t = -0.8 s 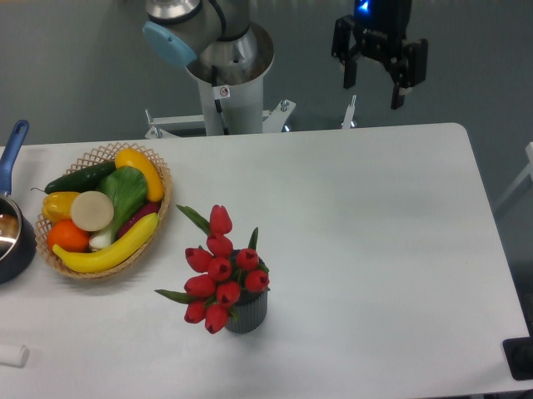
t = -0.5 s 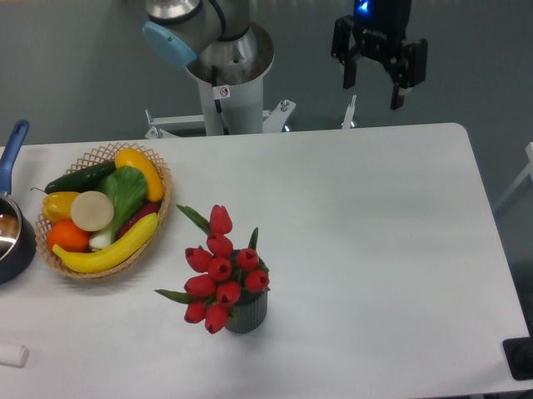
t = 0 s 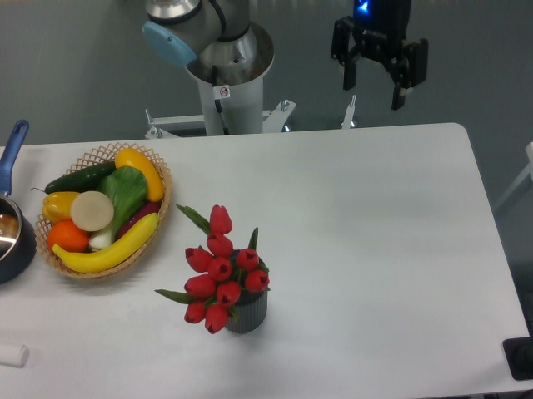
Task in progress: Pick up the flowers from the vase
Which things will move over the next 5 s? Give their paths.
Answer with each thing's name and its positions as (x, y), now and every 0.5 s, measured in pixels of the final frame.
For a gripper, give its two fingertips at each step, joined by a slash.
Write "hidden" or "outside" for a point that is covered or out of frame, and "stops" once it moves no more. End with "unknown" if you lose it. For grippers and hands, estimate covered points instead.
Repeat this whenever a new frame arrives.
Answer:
gripper: (392, 108)/(348, 89) (382, 115)/(335, 100) (360, 135)/(308, 121) (316, 157)/(267, 137) (304, 206)/(259, 183) (286, 238)/(244, 209) (281, 258)/(240, 227) (266, 275)/(227, 241) (257, 288)/(219, 252) (244, 288)/(221, 266) (246, 286)/(228, 269)

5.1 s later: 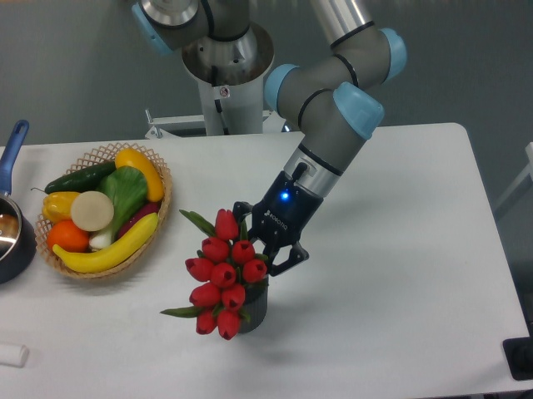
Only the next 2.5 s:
red tulip bouquet: (223, 275) (221, 261) (222, 249) (229, 239) (262, 221) (373, 203)
gripper: (248, 286)/(230, 269) (243, 270)/(222, 254) (244, 261)/(222, 246) (248, 255)/(222, 240) (259, 238)/(229, 223) (374, 219)/(342, 210)

